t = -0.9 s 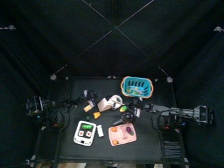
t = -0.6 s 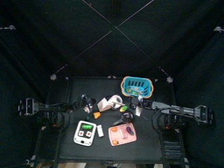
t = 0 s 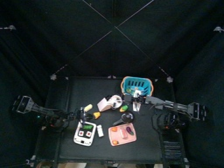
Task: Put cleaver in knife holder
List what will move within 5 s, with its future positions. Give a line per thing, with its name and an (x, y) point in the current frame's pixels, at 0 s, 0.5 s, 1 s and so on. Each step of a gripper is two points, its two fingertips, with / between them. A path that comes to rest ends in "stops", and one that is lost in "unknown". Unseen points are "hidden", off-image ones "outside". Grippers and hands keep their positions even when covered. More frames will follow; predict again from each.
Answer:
cleaver: (116, 102) (116, 102) (115, 102) (115, 101) (115, 101) (115, 101) (115, 101) (114, 101) (114, 101) (113, 101) (111, 102)
robot's right gripper: (130, 102)/(130, 101) (127, 101)/(127, 99) (125, 100)/(125, 98) (124, 98)/(124, 97) (123, 97)/(122, 96) (123, 98)/(122, 96) (122, 99)/(122, 97) (122, 100)/(122, 98) (122, 100)/(121, 98) (119, 101)/(119, 100) (117, 101)/(117, 99)

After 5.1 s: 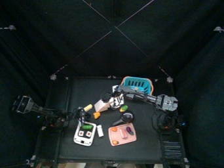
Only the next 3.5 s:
cleaver: (110, 102) (109, 102) (108, 103) (108, 104) (108, 104) (107, 105) (106, 105) (104, 106)
robot's left gripper: (93, 115)/(93, 119) (93, 110)/(94, 114) (95, 109)/(95, 112) (97, 106)/(98, 109) (100, 104)/(101, 108) stops
robot's right gripper: (117, 101)/(116, 99) (115, 102)/(114, 100) (115, 103)/(115, 101) (116, 104)/(115, 102) (116, 104)/(115, 102) (116, 105)/(115, 103) (113, 106)/(112, 103) (112, 109)/(110, 104)

